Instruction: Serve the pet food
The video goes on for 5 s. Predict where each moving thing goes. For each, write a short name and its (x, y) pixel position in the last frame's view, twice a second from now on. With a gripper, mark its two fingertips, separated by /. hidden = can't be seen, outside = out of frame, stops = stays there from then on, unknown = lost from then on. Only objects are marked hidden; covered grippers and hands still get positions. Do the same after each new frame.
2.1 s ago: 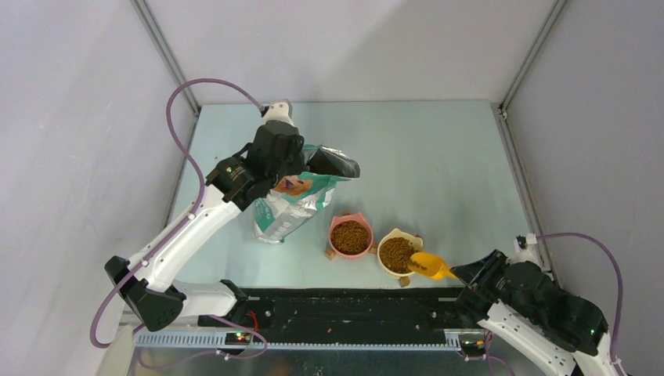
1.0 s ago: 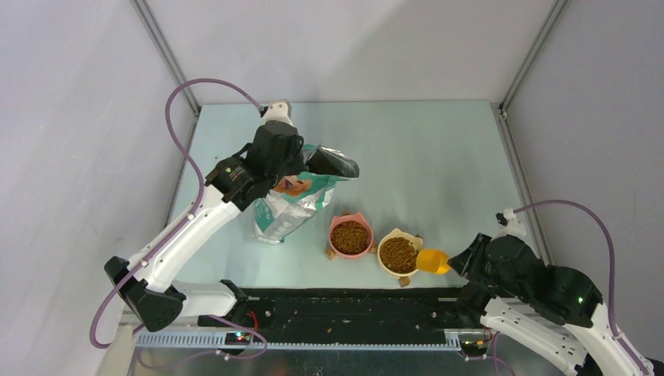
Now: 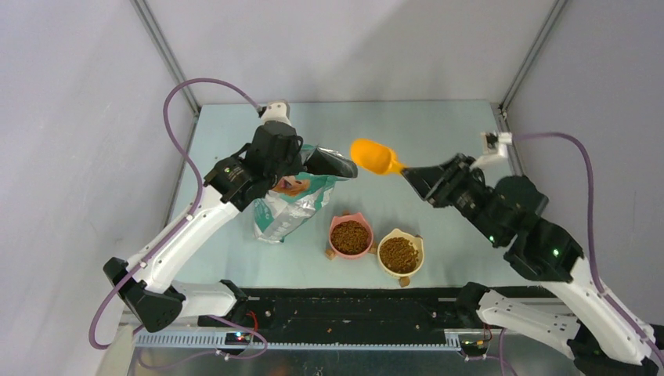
orange plastic scoop: (385, 161) (341, 167) (334, 167) (327, 167) (322, 167) (329, 170) (334, 169) stops
robot's right gripper: (403, 169)/(408, 170) (351, 166)/(358, 165) (333, 172)/(340, 170) (324, 176)/(331, 176) (320, 171)/(323, 173) (340, 169)/(343, 172) (354, 170)/(356, 174) (372, 168)/(372, 171) (375, 170)/(375, 173) (368, 169)/(369, 173) (360, 170)/(364, 172)

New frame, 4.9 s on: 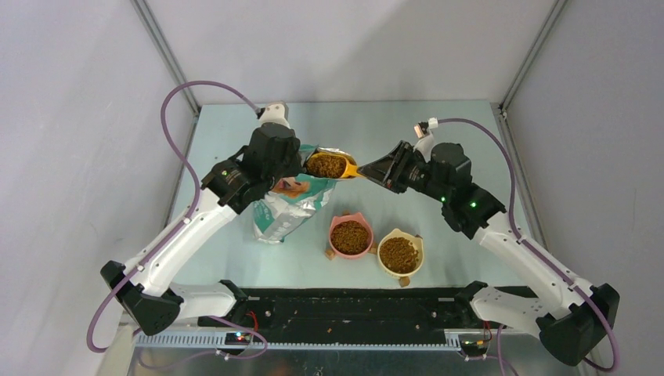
orange plastic scoop: (337, 167) (340, 170) (345, 171) (346, 171) (343, 169) (349, 166) (352, 169) (353, 172) (360, 175) (369, 179) (378, 188)
robot's right gripper: (360, 169)/(364, 171) (364, 171)/(368, 174) (376, 172)/(378, 176) (376, 174)/(376, 177) (370, 173)/(369, 177) (381, 172)/(380, 175) (383, 176)/(382, 179) (383, 179)/(383, 182) (390, 184)/(389, 186) (402, 189)/(400, 191) (410, 196)/(409, 198)

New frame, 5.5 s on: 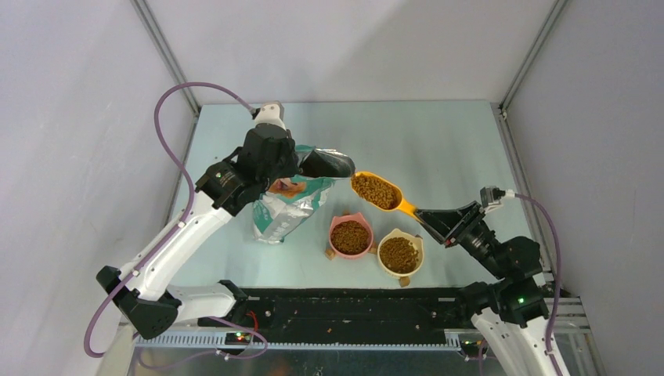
orange plastic scoop: (386, 197) (394, 209) (395, 216) (393, 225) (391, 229) (391, 230) (389, 233) (387, 236) (388, 238) (393, 239) (397, 239)
robot's right gripper: (415, 209)/(414, 211) (421, 221)/(421, 224) (420, 227)/(420, 230) (418, 234)/(419, 237) (414, 237)/(416, 240) (414, 237)/(415, 240) (413, 239)/(414, 243) (408, 243)/(409, 246) (410, 243)/(411, 246) (415, 244)/(417, 247) (421, 245)/(423, 249)

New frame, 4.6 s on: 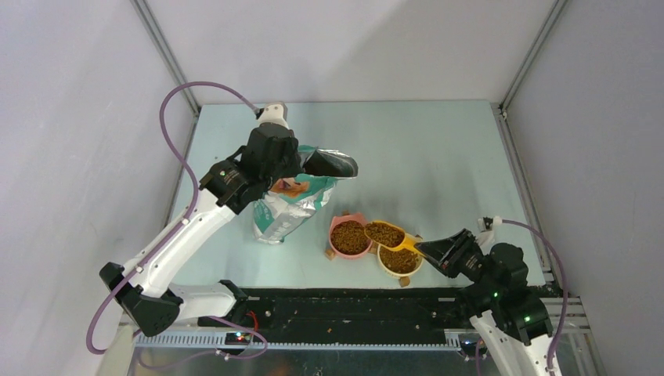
orange plastic scoop: (394, 239) (397, 239) (398, 240) (412, 242) (427, 246) (435, 253) stops
robot's right gripper: (416, 245)/(418, 248) (420, 245)/(422, 249) (421, 247)/(423, 250) (430, 250)/(432, 254) (449, 256)/(452, 259) (458, 262)/(461, 266) (450, 263)/(454, 267) (446, 262)/(450, 266) (447, 263)/(453, 266) (447, 260)/(454, 262) (448, 256)/(456, 257)

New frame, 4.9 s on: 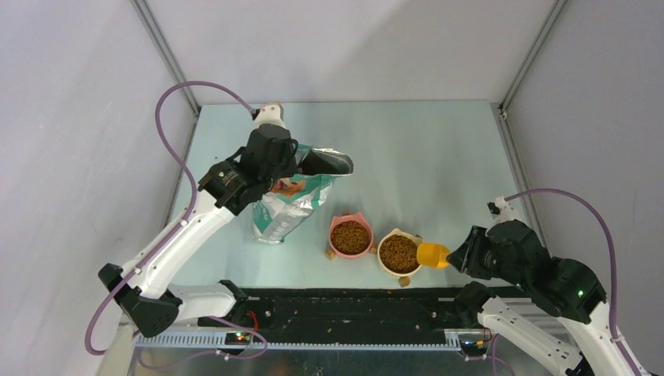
teal and silver pet food bag: (296, 193) (292, 192) (288, 192) (282, 193) (275, 195) (270, 197) (271, 196) (277, 196) (274, 196) (271, 196) (267, 195)
orange plastic scoop: (438, 257) (431, 233) (443, 182) (445, 191) (439, 202) (431, 211) (435, 214) (448, 206) (446, 207) (441, 210) (435, 212)
robot's left gripper: (292, 157)/(292, 157) (288, 155)/(288, 155) (283, 156)/(283, 156) (267, 156)/(267, 156) (255, 171)/(255, 171) (250, 176)/(250, 176) (251, 174)/(251, 174) (262, 167)/(262, 167) (268, 164)/(268, 164) (258, 161)/(258, 161) (212, 154)/(240, 134)
robot's right gripper: (450, 257)/(457, 258) (445, 236)/(452, 237) (448, 189)/(454, 193) (451, 197)/(453, 203) (452, 199)/(463, 223) (427, 191)/(452, 202) (342, 208)/(359, 186) (288, 211)/(305, 184) (276, 186)/(302, 171) (276, 174)/(276, 174) (274, 185)/(274, 185)

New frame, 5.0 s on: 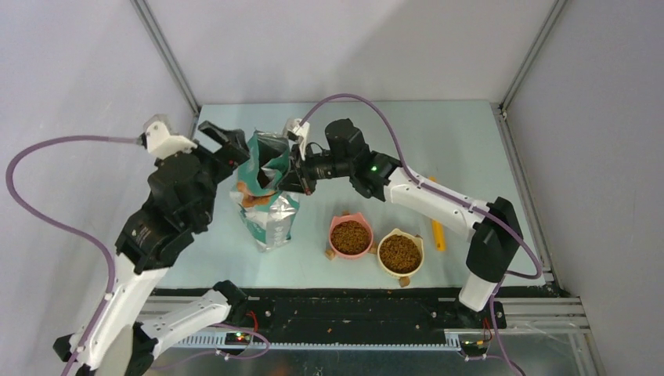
teal and silver pet food bag: (267, 195) (274, 201) (276, 201) (272, 207) (258, 215) (257, 214) (261, 209) (264, 202) (277, 192) (289, 188) (289, 192)
robot's left gripper: (213, 151)/(242, 131) (242, 140)/(274, 131) (261, 143)/(278, 141) (236, 142)/(236, 142) (190, 176)/(190, 176) (196, 169)/(196, 169) (191, 167)/(198, 162) (188, 102)/(231, 106) (237, 109)/(273, 136) (288, 119)/(309, 152) (291, 147)/(302, 174)
robot's right gripper: (275, 188)/(275, 188) (284, 197)/(284, 197) (285, 198)/(285, 198) (297, 197)/(297, 197) (315, 183)/(316, 181) (279, 237)/(280, 198) (251, 201)/(253, 195) (270, 177)/(270, 177) (292, 149)/(292, 149) (298, 156)/(298, 156) (316, 159)/(316, 159)

